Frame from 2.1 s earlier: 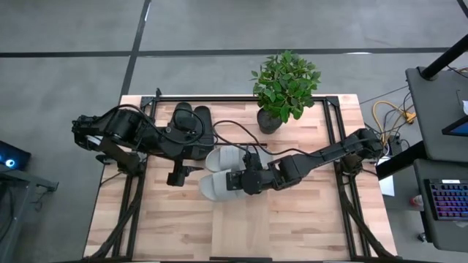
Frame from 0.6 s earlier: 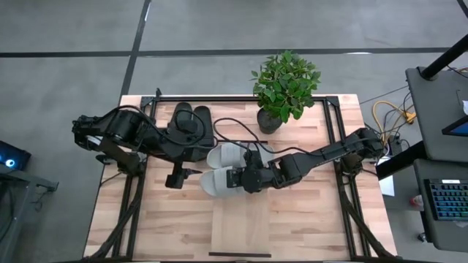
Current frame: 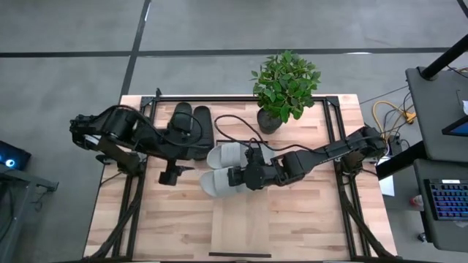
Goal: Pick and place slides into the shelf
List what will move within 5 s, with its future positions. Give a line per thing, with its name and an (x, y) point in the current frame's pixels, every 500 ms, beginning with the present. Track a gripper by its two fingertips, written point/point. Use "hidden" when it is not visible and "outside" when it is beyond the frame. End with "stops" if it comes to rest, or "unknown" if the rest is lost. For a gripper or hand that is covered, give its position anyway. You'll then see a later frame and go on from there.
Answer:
robot's left gripper: (198, 151)/(194, 167) (184, 132)/(184, 149) (177, 136)/(181, 150) (176, 139)/(181, 153) (171, 139)/(175, 152) (170, 139)/(174, 151) (167, 138)/(170, 150) (173, 126)/(176, 138) (177, 122)/(180, 131) (177, 125)/(180, 131) (177, 122)/(181, 126)
robot's right gripper: (228, 174)/(235, 173) (233, 168)/(241, 166) (240, 152)/(247, 149) (247, 143)/(254, 138) (247, 142)/(253, 138) stops

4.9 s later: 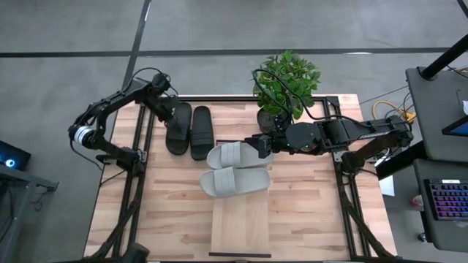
black slide sandal: (179, 129) (179, 129) (179, 129) (179, 129) (178, 129) (177, 131) (177, 133) (176, 134) (174, 132) (170, 129) (166, 125)
robot's left gripper: (177, 125)/(180, 130) (180, 110)/(184, 115) (181, 115)/(185, 119) (180, 119)/(184, 122) (179, 125)/(183, 128) (179, 129)/(183, 131) (178, 135)/(182, 137) (178, 137)/(178, 137) (176, 136)/(176, 136) (174, 131)/(174, 131) (171, 126)/(171, 126)

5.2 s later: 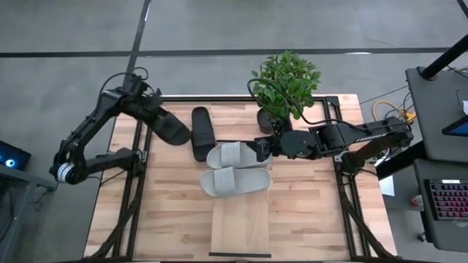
black slide sandal: (165, 123) (160, 106) (156, 88) (146, 73) (168, 64) (204, 77) (208, 80) (212, 83) (216, 86) stops
robot's left gripper: (170, 124)/(170, 124) (169, 112)/(170, 112) (160, 90)/(160, 90) (149, 73)/(149, 73) (168, 66)/(168, 66) (207, 82)/(207, 82) (205, 77)/(205, 77) (214, 87)/(214, 87) (221, 94)/(221, 94) (218, 94)/(217, 96) (219, 89)/(214, 98)
robot's right gripper: (247, 143)/(254, 140) (247, 141)/(254, 138) (240, 132)/(247, 129) (236, 119)/(240, 115) (249, 95)/(253, 90) (250, 96)/(254, 90) (245, 104)/(250, 95) (236, 105)/(241, 97) (236, 103)/(241, 97) stops

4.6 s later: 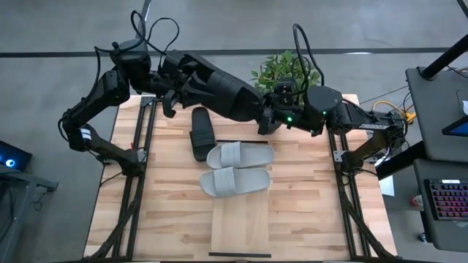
black slide sandal: (219, 87) (218, 86) (217, 91) (215, 105) (217, 127) (225, 144) (227, 159) (226, 178) (230, 193) (237, 208) (238, 222)
robot's left gripper: (218, 93)/(216, 97) (219, 87)/(213, 97) (216, 87)/(210, 97) (191, 71)/(184, 85) (185, 84)/(180, 98) (185, 90)/(180, 105) (188, 95)/(184, 108) stops
robot's right gripper: (237, 102)/(240, 99) (239, 101)/(240, 100) (239, 104)/(240, 103) (237, 116)/(238, 114) (240, 126)/(241, 125) (245, 145)/(246, 145) (247, 160)/(249, 159) (245, 178)/(246, 178) (252, 192)/(253, 192) (258, 209)/(259, 209) (259, 220)/(260, 220)

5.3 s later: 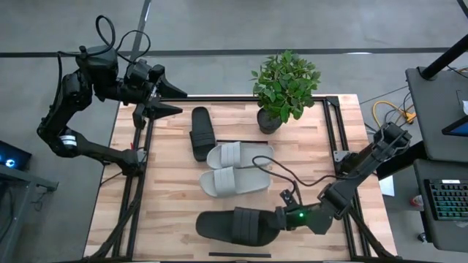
black slide sandal: (238, 226) (242, 229) (244, 235) (247, 236) (251, 237) (254, 236) (258, 234) (258, 234) (256, 236) (253, 237) (252, 237)
robot's right gripper: (259, 225)/(260, 225) (262, 227)/(263, 228) (265, 233)/(266, 233) (270, 234)/(271, 234) (272, 234)/(273, 234) (276, 232)/(277, 232) (279, 231)/(280, 231) (279, 231)/(280, 231) (278, 234)/(279, 234) (273, 232)/(274, 232) (273, 235)/(274, 235)

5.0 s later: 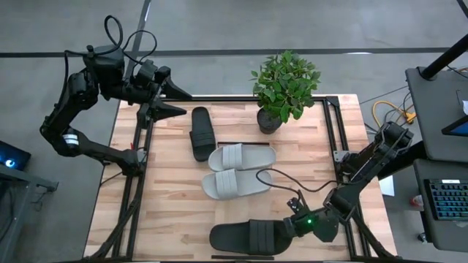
robot's left gripper: (192, 98)/(187, 111) (192, 98)/(187, 111) (192, 98)/(187, 111) (192, 98)/(187, 111) (192, 99)/(187, 111) (192, 99)/(187, 112) (191, 103)/(187, 115) (184, 108)/(184, 121) (183, 110)/(185, 123) (182, 113)/(185, 126) (185, 115)/(188, 124)
robot's right gripper: (273, 235)/(274, 235) (274, 236)/(275, 235) (272, 237)/(273, 237) (271, 236)/(275, 235) (270, 235)/(275, 235) (273, 234)/(279, 233) (279, 228)/(285, 226) (280, 210)/(285, 209) (271, 203)/(275, 201) (263, 185)/(265, 180) (260, 177)/(263, 172)

